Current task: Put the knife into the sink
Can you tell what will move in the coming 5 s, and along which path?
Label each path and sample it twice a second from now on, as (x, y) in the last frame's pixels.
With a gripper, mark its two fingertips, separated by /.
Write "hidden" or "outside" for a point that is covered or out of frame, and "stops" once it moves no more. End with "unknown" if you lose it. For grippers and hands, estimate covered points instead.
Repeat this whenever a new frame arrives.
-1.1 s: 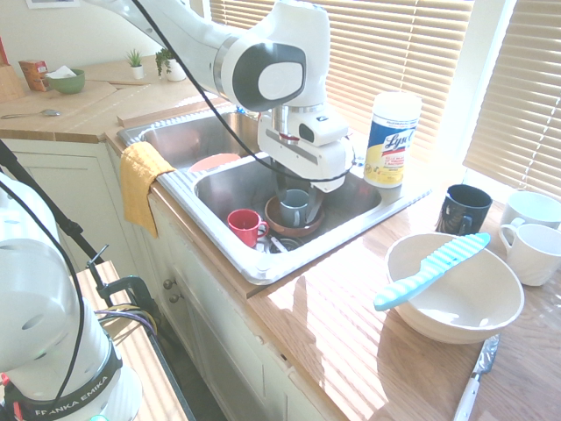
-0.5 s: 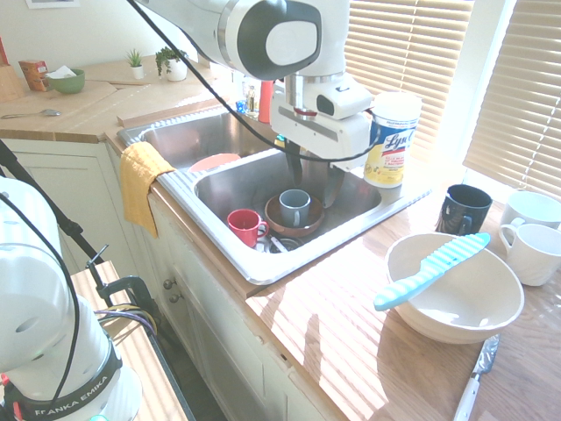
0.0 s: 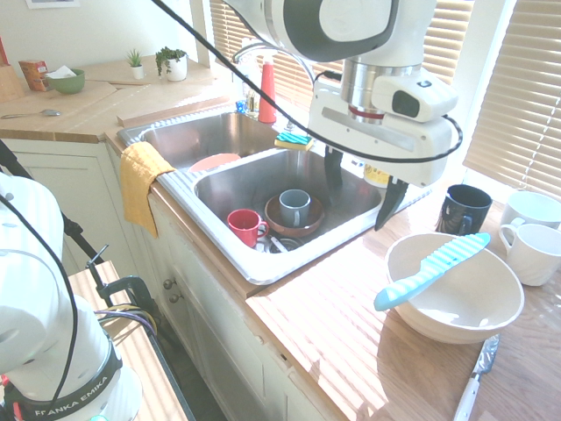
light blue plastic knife: (431, 271) (431, 271) (431, 271) (431, 270) (430, 261) (432, 238) (406, 185) (324, 137) (292, 167) (289, 206) (285, 235)
gripper: (383, 226)/(342, 202) (433, 290)/(383, 256) (452, 305)/(403, 272) (445, 296)/(406, 269) (430, 281)/(414, 270) (428, 275)/(420, 269) (416, 188)/(408, 184) (318, 133)/(311, 131) (292, 170)/(287, 168) (291, 212)/(286, 210) (281, 241)/(277, 239)

